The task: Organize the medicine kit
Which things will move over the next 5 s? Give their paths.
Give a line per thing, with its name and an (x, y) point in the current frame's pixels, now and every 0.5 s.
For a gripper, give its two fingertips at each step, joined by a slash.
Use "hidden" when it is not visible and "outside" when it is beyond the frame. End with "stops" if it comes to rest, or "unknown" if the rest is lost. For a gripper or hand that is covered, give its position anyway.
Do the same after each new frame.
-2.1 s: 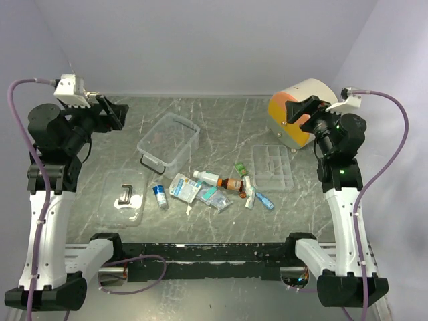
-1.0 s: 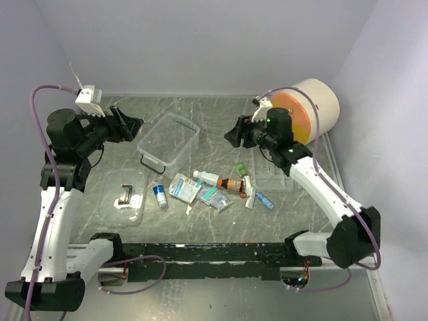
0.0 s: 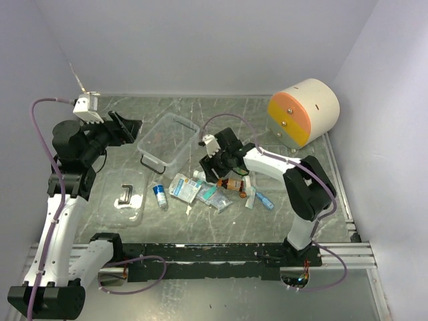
clear plastic box: (169, 144) (169, 144) (169, 144) (169, 144) (169, 144) (169, 144) (175, 144) (179, 145) (179, 145) (181, 145) (184, 145)
white medicine bottle: (207, 177) (205, 175) (201, 156) (194, 128) (180, 117) (178, 136) (193, 143) (198, 145) (200, 145) (201, 147) (202, 149)
robot's left gripper: (122, 122)/(141, 121) (120, 122)/(139, 121) (114, 126)/(133, 122) (110, 146)/(129, 138) (121, 163)/(138, 155) (135, 161)/(149, 154) (141, 158)/(153, 151) (141, 159)/(153, 152) stops
robot's right gripper: (207, 181)/(216, 172) (205, 182)/(211, 176) (207, 171)/(214, 165) (208, 145)/(217, 140) (174, 123)/(182, 118) (176, 142)/(184, 138) (188, 147)/(196, 143) (192, 142)/(201, 138) (191, 143)/(199, 138) (195, 147)/(203, 143) (198, 149)/(206, 144)

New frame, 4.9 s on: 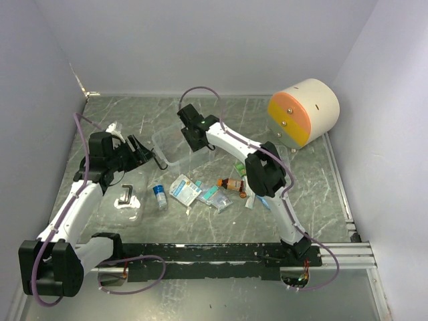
robot's left gripper: (143, 161)/(155, 155) (143, 161)/(155, 155) (143, 161)/(155, 155) (143, 161)/(155, 155) (143, 161)/(155, 155) (139, 153)/(154, 148) (140, 147)/(155, 148) (137, 144)/(151, 146) (140, 140)/(154, 141) (141, 142)/(154, 143) (141, 144)/(155, 144)
robot's right gripper: (198, 148)/(206, 143) (198, 151)/(209, 145) (199, 147)/(206, 143) (198, 150)/(205, 145) (201, 149)/(208, 144) (204, 133)/(215, 128) (230, 167)/(243, 164) (232, 175)/(247, 172) (229, 186)/(239, 180) (225, 189)/(236, 182) (227, 190)/(235, 185)

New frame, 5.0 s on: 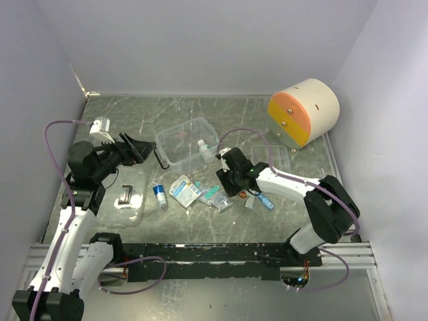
brown bottle with orange cap: hidden hidden (223, 165) (213, 158) (204, 149) (198, 144) (196, 143) (194, 143) (194, 147) (195, 152) (198, 156)
robot's left gripper: (141, 145)/(155, 144) (147, 147)/(160, 145) (181, 157)/(192, 157) (198, 157)/(207, 155) (201, 157)/(207, 155) (189, 139)/(198, 135) (186, 146)/(196, 142) (192, 145)/(201, 141) (192, 150)/(201, 146) (192, 157)/(202, 154) (195, 157)/(207, 153)
robot's right gripper: (227, 190)/(235, 185) (229, 186)/(238, 182) (223, 172)/(231, 169) (205, 165)/(212, 162) (199, 161)/(210, 155) (216, 153)/(231, 149) (225, 148)/(242, 146) (227, 148)/(244, 147) (228, 150)/(245, 149) stops

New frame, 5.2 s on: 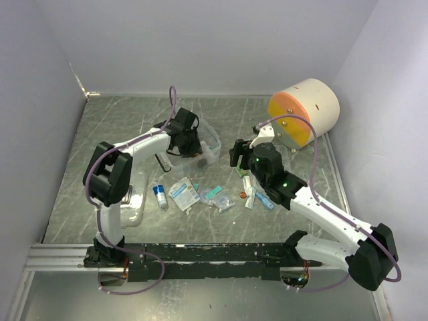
robot's left gripper: (195, 156)/(203, 154) (189, 153)/(200, 151) (193, 155)/(199, 154) (198, 158)/(203, 157) (194, 140)/(204, 139) (163, 131)/(176, 132) (129, 130)/(145, 128) (105, 132)/(121, 126) (99, 135)/(115, 128) (103, 135)/(119, 128) (108, 135)/(124, 129)
robot's right gripper: (231, 150)/(248, 149) (231, 150)/(248, 149) (230, 150)/(248, 149) (230, 151)/(248, 149) (228, 152)/(245, 151) (208, 171)/(218, 167) (180, 198)/(190, 190) (171, 204)/(178, 198) (173, 205)/(178, 201) (174, 204)/(175, 203) (178, 189)/(179, 189)

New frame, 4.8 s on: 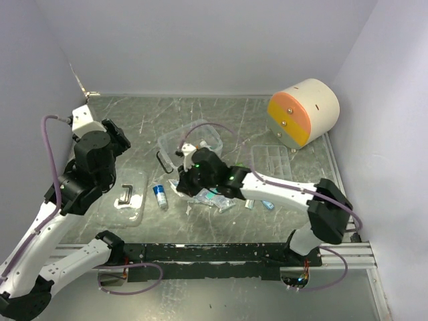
white and blue gauze packet: (183, 189) (183, 181) (180, 159) (176, 144) (175, 150) (174, 152) (174, 154) (175, 159) (177, 159) (175, 155) (178, 154)
robot's left gripper: (105, 135)/(121, 128) (121, 144)/(141, 137) (135, 150)/(153, 144) (126, 146)/(146, 139) (136, 150)/(154, 144) (144, 154)/(158, 147) (144, 154)/(158, 148) (144, 154)/(158, 147) (146, 153)/(160, 147) (148, 152)/(162, 147) (152, 152)/(166, 145)
robot's right gripper: (177, 189)/(177, 189) (184, 176)/(185, 176) (182, 151)/(182, 151) (177, 137)/(177, 137) (177, 143)/(177, 143) (176, 147)/(176, 147) (173, 148)/(173, 149) (174, 153)/(175, 153) (176, 153)/(176, 153) (176, 151)/(176, 152) (177, 145)/(177, 145)

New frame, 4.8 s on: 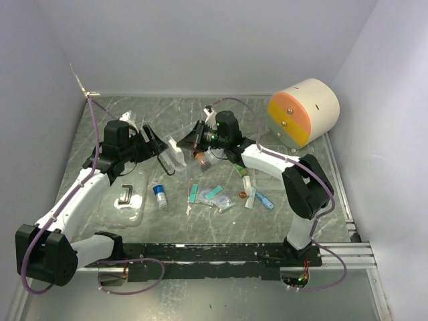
white and blue gauze packet: (177, 151) (180, 161) (183, 164) stops
clear bag with teal label: (221, 199) (221, 199) (221, 199) (221, 199) (221, 199) (221, 199) (221, 199) (221, 199) (219, 198) (221, 191) (224, 183)
robot's left gripper: (152, 152)/(167, 146) (150, 152)/(164, 145) (149, 152)/(162, 145) (143, 152)/(157, 145) (142, 152)/(156, 145) (142, 152)/(156, 145) (136, 148)/(152, 143) (146, 152)/(160, 151) (152, 154)/(164, 154) (156, 154)/(167, 154) (161, 154)/(172, 155)
robot's right gripper: (177, 144)/(178, 145) (177, 147)/(178, 148) (177, 148)/(181, 147) (179, 159)/(185, 157) (181, 162)/(186, 160) (177, 155)/(183, 152) (207, 152)/(214, 150) (226, 191)/(236, 190) (222, 198)/(230, 197) (225, 195)/(228, 195) (229, 185)/(231, 185)

